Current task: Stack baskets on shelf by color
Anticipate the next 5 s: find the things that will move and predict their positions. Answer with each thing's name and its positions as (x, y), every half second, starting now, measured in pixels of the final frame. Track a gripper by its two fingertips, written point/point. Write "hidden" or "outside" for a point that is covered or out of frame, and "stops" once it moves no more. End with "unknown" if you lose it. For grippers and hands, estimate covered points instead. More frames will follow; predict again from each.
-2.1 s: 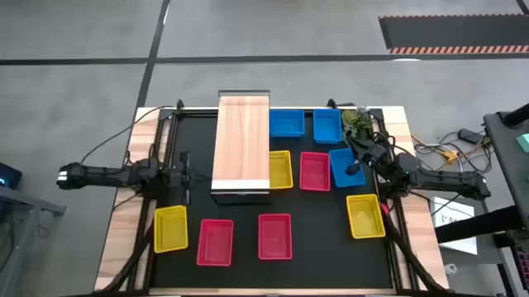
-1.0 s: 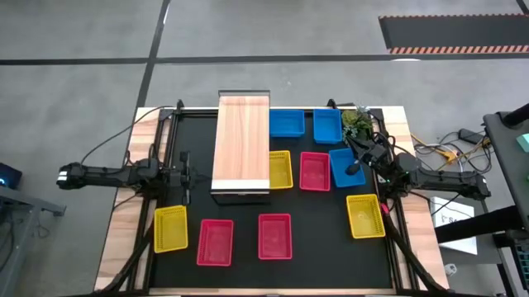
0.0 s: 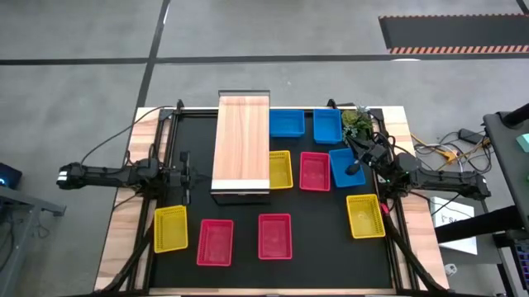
left gripper: (211, 177)/(211, 179) (211, 177)/(211, 179) (209, 175)/(209, 177) (207, 172)/(207, 173) (204, 168)/(204, 170) (192, 162)/(192, 164) (180, 155)/(180, 158) (178, 146)/(178, 148) (208, 144)/(208, 147) (254, 160)/(254, 162) (268, 189)/(269, 192)

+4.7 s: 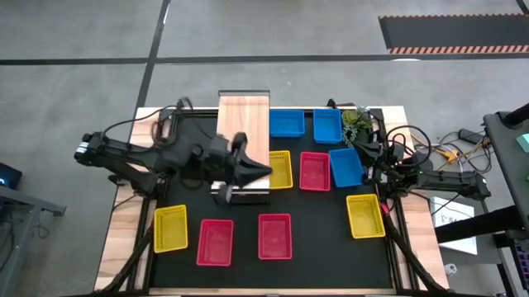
red plastic basket: (215, 243) (215, 243) (215, 243) (215, 243) (215, 243) (216, 243) (225, 248) (251, 260) (277, 215) (272, 149) (255, 132)
left gripper: (272, 169)/(272, 172) (266, 203)/(267, 206) (225, 252)/(231, 254) (212, 263)/(218, 268) (212, 263)/(215, 267) (213, 264)/(214, 266) (219, 268)/(220, 270) (239, 276)/(239, 278) (265, 235)/(266, 238) (267, 164)/(268, 166) (252, 138)/(253, 140)

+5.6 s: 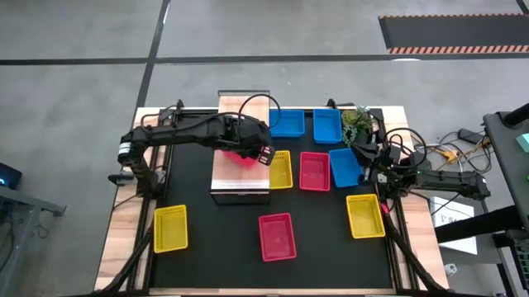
red plastic basket: (242, 146) (245, 148) (245, 148) (245, 148) (245, 147) (244, 149) (242, 154) (240, 157) stops
left gripper: (232, 148)/(234, 149) (232, 146)/(234, 148) (231, 142)/(233, 143) (230, 141)/(232, 142) (229, 140)/(231, 142) (228, 142)/(229, 144) (223, 150)/(226, 151) (220, 154)/(223, 155) (217, 156)/(221, 157) (216, 153)/(226, 154) (250, 163)/(254, 168)

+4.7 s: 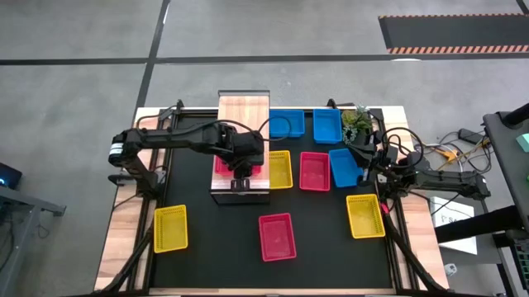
yellow plastic basket: (277, 170) (277, 170) (277, 170) (277, 170) (277, 170) (277, 170) (276, 170) (275, 171) (277, 169) (281, 166) (293, 155)
left gripper: (216, 152)/(228, 153) (268, 168)/(266, 176) (255, 159)/(256, 166) (243, 150)/(245, 156) (237, 146)/(240, 152) stops
right gripper: (345, 146)/(347, 144) (347, 155)/(349, 153) (323, 150)/(326, 146) (300, 145)/(303, 140) (288, 154)/(293, 150) (285, 168)/(293, 166) (286, 168)/(292, 166) (286, 168)/(290, 167) (288, 168)/(291, 167) (291, 168)/(293, 167) (303, 163)/(304, 161)

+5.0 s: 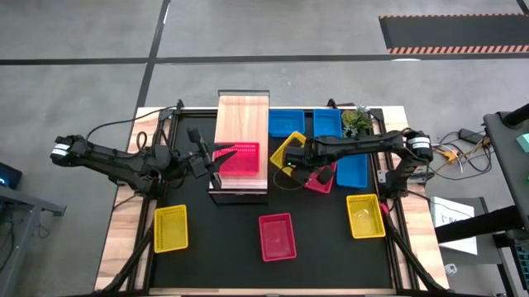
yellow plastic basket: (293, 155) (303, 116) (283, 103) (257, 100) (252, 102) (252, 103) (252, 103) (251, 103) (247, 103) stops
left gripper: (236, 144)/(238, 151) (234, 142)/(236, 148) (226, 130)/(229, 136) (220, 124)/(224, 130) (216, 123)/(221, 128) stops
right gripper: (303, 163)/(304, 161) (292, 120)/(293, 118) (281, 103)/(283, 101) (268, 103)/(270, 101) (267, 105)/(269, 103) (265, 104)/(270, 101) (258, 92)/(263, 87) (261, 62)/(263, 60) (253, 60)/(255, 58) (253, 58)/(255, 56) (251, 64)/(254, 62)

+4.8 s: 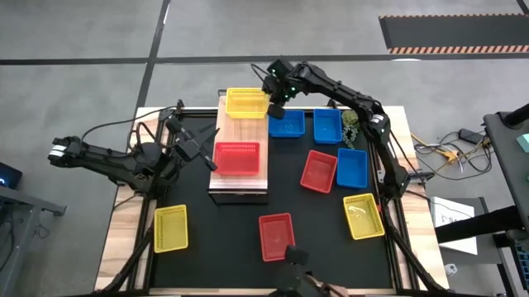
right gripper: (250, 65)/(253, 64) (253, 63)/(255, 61) (255, 67)/(258, 64) (260, 87)/(262, 86) (272, 96)/(275, 95) (275, 106)/(278, 104) (274, 111)/(279, 107) (274, 114)/(278, 110) (278, 113)/(281, 109) (281, 111)/(284, 108) (284, 110)/(287, 106)

